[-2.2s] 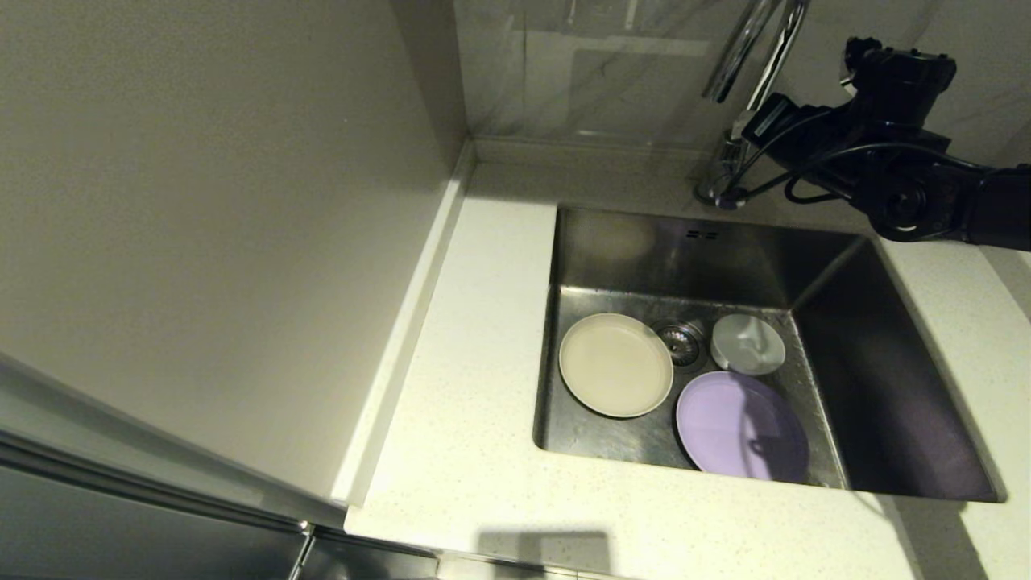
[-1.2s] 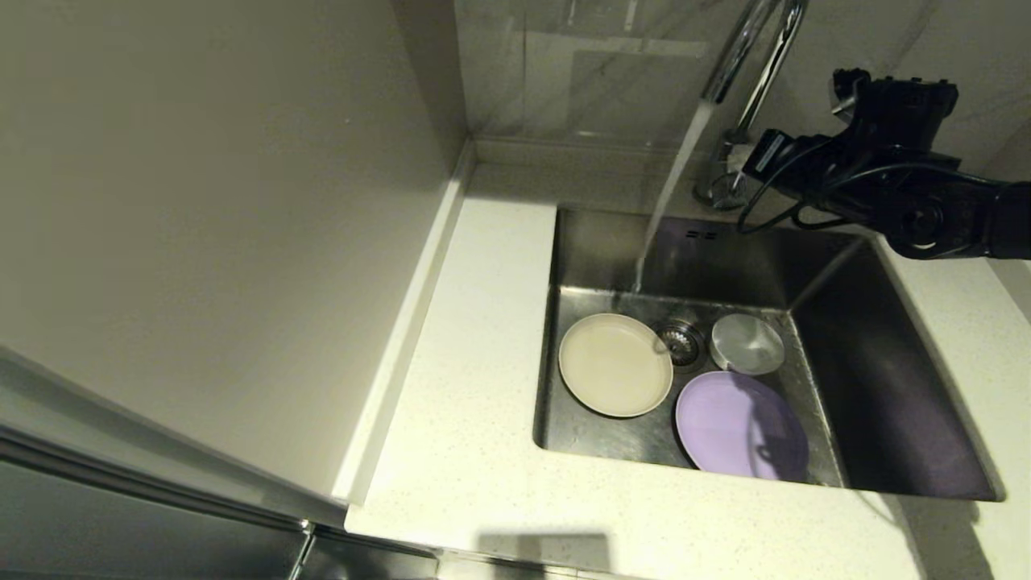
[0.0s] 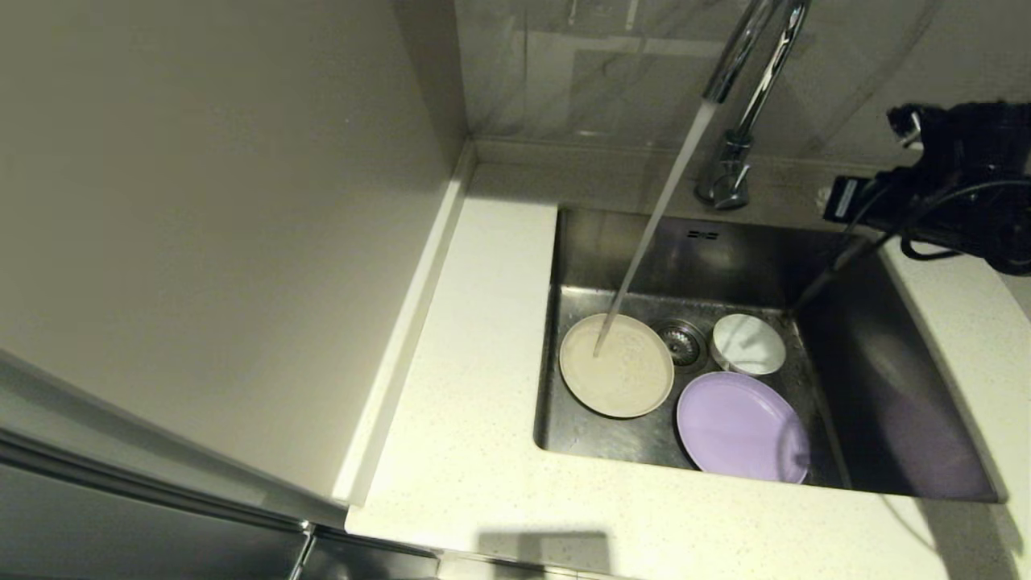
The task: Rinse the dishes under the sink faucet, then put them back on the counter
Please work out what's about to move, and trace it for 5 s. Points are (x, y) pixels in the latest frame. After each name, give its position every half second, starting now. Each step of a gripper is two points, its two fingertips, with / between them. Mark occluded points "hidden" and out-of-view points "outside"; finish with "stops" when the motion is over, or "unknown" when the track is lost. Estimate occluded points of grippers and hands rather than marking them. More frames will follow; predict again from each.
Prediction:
robot's right gripper: (828, 192)/(829, 192) (931, 326)/(933, 326) (962, 528)/(964, 528) outside outside outside stops

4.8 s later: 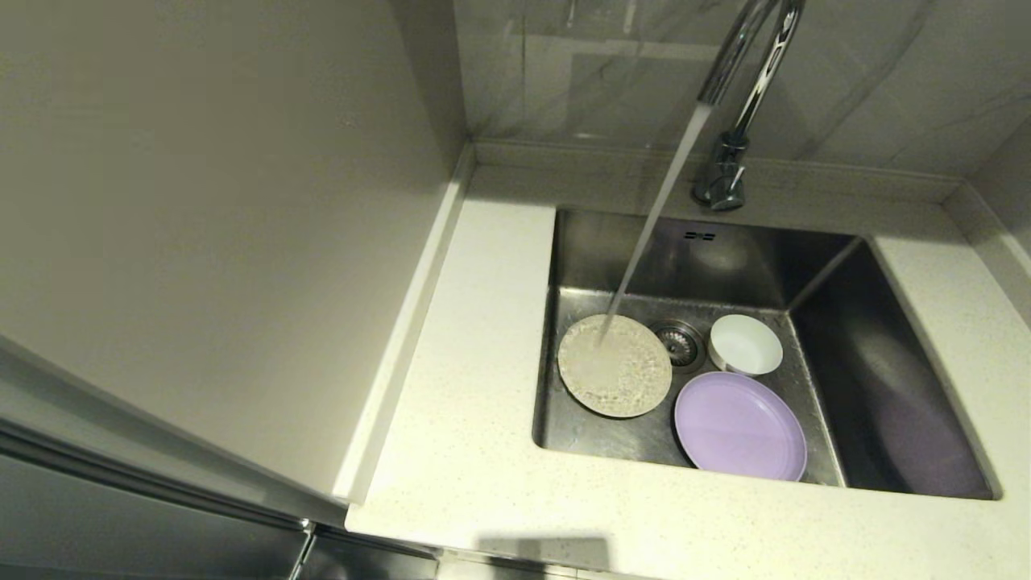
robot's right gripper: outside outside outside outside (1020, 326)/(1022, 325) (940, 329)/(942, 329) (818, 257)/(819, 257) (772, 250)/(773, 251) (771, 260)/(772, 261) (779, 268)/(779, 269) (778, 247)/(778, 248)

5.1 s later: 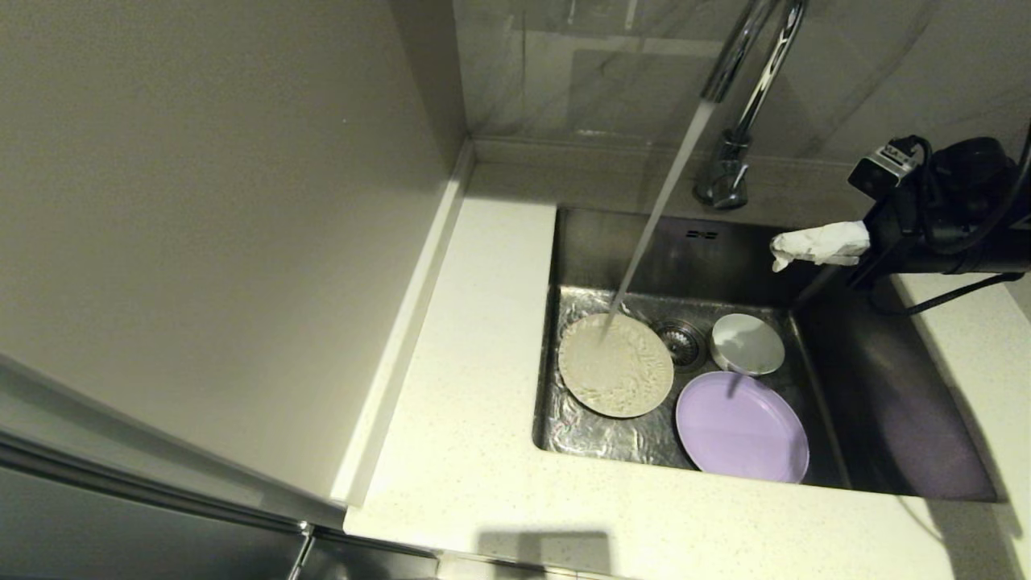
robot's right gripper: (774, 247)/(773, 249) (754, 243)/(753, 243) (741, 201)/(741, 202) (734, 196)/(734, 197) (736, 177)/(736, 178) (736, 173)/(736, 174) (715, 178)/(715, 178) (691, 181)/(691, 181) (710, 182)/(710, 182) (722, 183)/(722, 183) (731, 159)/(731, 159)

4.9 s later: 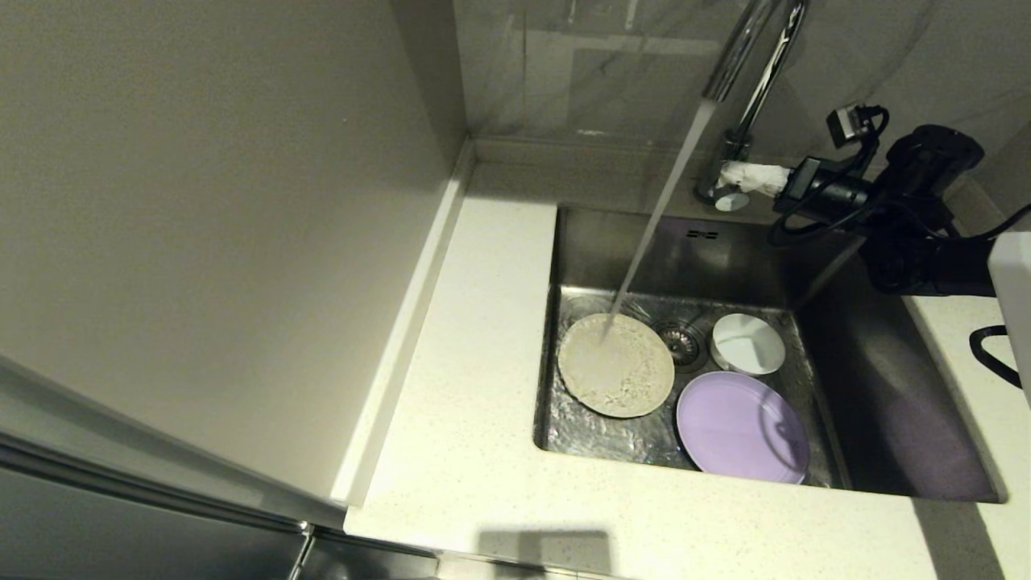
robot's right gripper: (730, 161)/(730, 162) (728, 155)/(728, 155) (708, 158)/(708, 158) (710, 152)/(710, 152) (725, 154)/(725, 154) (722, 156)/(722, 156) (716, 171)/(716, 171) (721, 191)/(722, 192) (721, 170)/(721, 170) (732, 138)/(732, 139) (732, 133)/(732, 134)

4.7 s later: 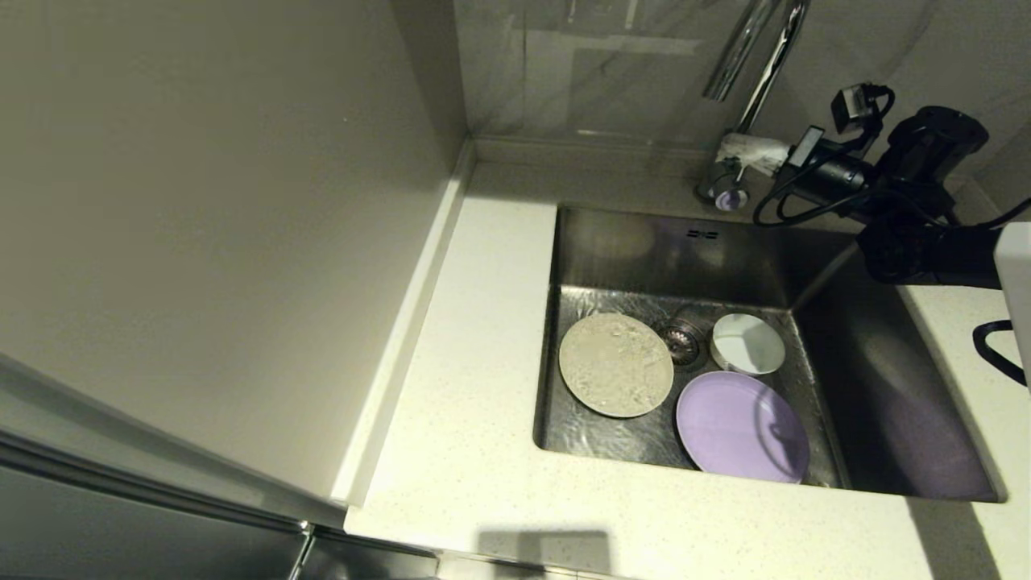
robot's right gripper: (731, 137)/(731, 137) (738, 120)/(738, 121) (769, 87)/(768, 88) (780, 218)/(780, 219) (857, 408)/(857, 407) (827, 401)/(828, 400) (766, 399)/(777, 373) (729, 366)/(755, 332) (705, 351)/(748, 330) (681, 345)/(724, 326) (686, 342)/(729, 324)

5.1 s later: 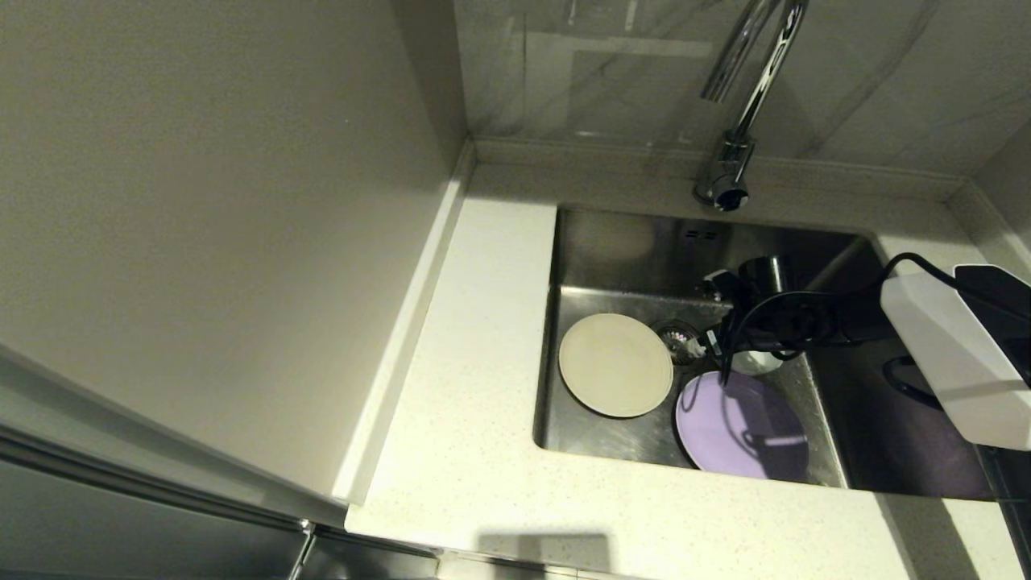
white bowl: (746, 345) (746, 345) (746, 342) (759, 330) (772, 333) (722, 297) (728, 273) (734, 250) (762, 330) (854, 409) (938, 288)
robot's right gripper: (690, 343)/(734, 325) (694, 348)/(739, 330) (711, 342)/(727, 336) (735, 333)/(737, 332) (741, 339)/(743, 338) (709, 248)/(709, 250) (717, 164)/(717, 168) (732, 126)/(731, 130) (742, 263)/(741, 267) (807, 373)/(809, 375) (893, 301)/(895, 300)

